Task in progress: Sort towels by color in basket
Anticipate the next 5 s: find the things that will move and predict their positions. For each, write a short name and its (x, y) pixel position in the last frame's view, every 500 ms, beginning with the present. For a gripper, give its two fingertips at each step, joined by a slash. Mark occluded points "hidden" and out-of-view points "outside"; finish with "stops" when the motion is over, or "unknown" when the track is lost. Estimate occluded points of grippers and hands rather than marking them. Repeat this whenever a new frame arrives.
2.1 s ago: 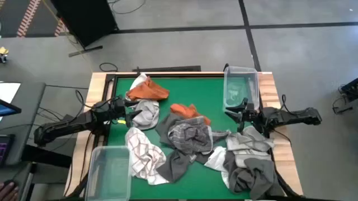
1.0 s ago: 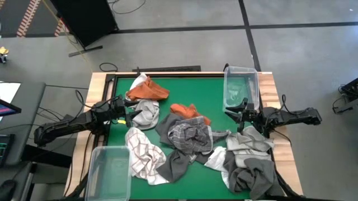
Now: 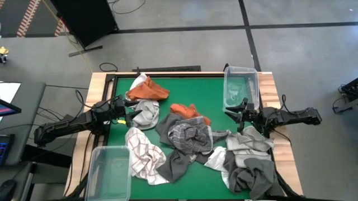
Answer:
robot's right gripper: (225, 113)/(226, 109) (225, 113)/(226, 109) (225, 113)/(226, 109) (225, 113)/(226, 109) (225, 113)/(226, 109) (225, 113)/(226, 109) (226, 110)/(227, 106) (239, 101)/(240, 96) (243, 103)/(243, 97) (219, 112)/(219, 107) (203, 102)/(204, 96)

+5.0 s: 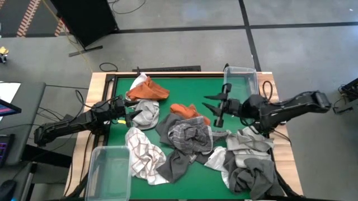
robot's right gripper: (203, 102)/(204, 96) (212, 89)/(215, 82) (193, 104)/(192, 98) (203, 120)/(202, 115) (171, 140)/(169, 135) (151, 143)/(150, 137) (148, 130)/(150, 119) (166, 129)/(166, 117) (181, 135)/(183, 125) (184, 141)/(187, 133) (182, 142)/(185, 135)

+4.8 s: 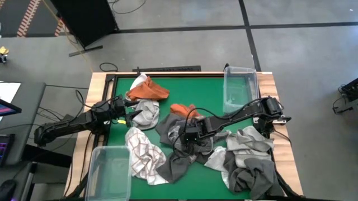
gray plaid towel: (193, 136) (191, 134) (183, 131) (174, 121) (184, 106) (206, 91) (223, 79) (221, 84) (218, 89) stops
robot's right gripper: (183, 143)/(186, 135) (181, 138)/(182, 136) (173, 133)/(173, 133) (164, 119)/(164, 119) (190, 84)/(190, 84) (223, 63)/(223, 63) (234, 58)/(234, 58) (237, 72)/(238, 71) (243, 86)/(243, 85) (238, 93)/(241, 91) (232, 86)/(240, 81)

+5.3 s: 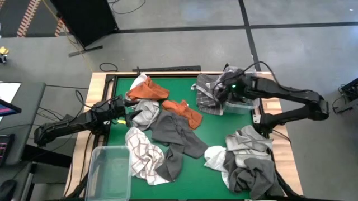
gray plaid towel: (218, 92) (218, 92) (218, 92) (218, 92) (218, 91) (224, 91) (231, 92) (238, 92) stops
robot's right gripper: (215, 87)/(221, 80) (200, 103)/(201, 95) (204, 105)/(205, 97) (203, 104)/(203, 104) (210, 90)/(210, 90) (240, 83)/(240, 83) (248, 92)/(248, 92) (245, 95)/(245, 95) (238, 95)/(239, 95) (238, 95)/(238, 94) (233, 98)/(234, 98)

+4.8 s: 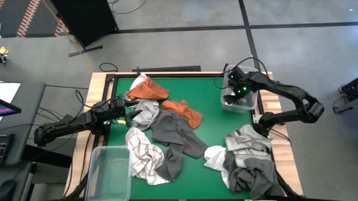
gray plaid towel: (238, 93) (239, 94) (238, 93) (237, 92) (237, 92) (236, 94) (236, 96) (236, 98) (237, 99) stops
clear plastic bin: (240, 89) (242, 90) (241, 89) (238, 88) (238, 88) (238, 90) (237, 92) (237, 94) (237, 95) (238, 97) (238, 98)
robot's right gripper: (234, 96)/(234, 96) (234, 98)/(234, 98) (234, 98)/(238, 96) (232, 93)/(237, 89) (230, 93)/(235, 89) (230, 90)/(234, 86) (230, 96)/(231, 95) (227, 110)/(227, 109) (229, 103)/(230, 102) (233, 108)/(234, 107) (234, 105)/(236, 102)

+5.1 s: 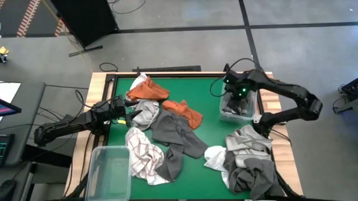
dark gray towel: (176, 142) (176, 142) (176, 142) (176, 143) (176, 143) (176, 145) (176, 137) (197, 104) (220, 83) (235, 75) (237, 77)
robot's right gripper: (233, 102)/(237, 97) (225, 95)/(229, 88) (199, 125)/(198, 115) (181, 143)/(179, 134) (178, 144)/(177, 136) (179, 144)/(179, 143) (185, 130)/(185, 130) (211, 94)/(212, 94) (238, 72)/(238, 71) (251, 63)/(251, 63) (250, 71)/(251, 71)

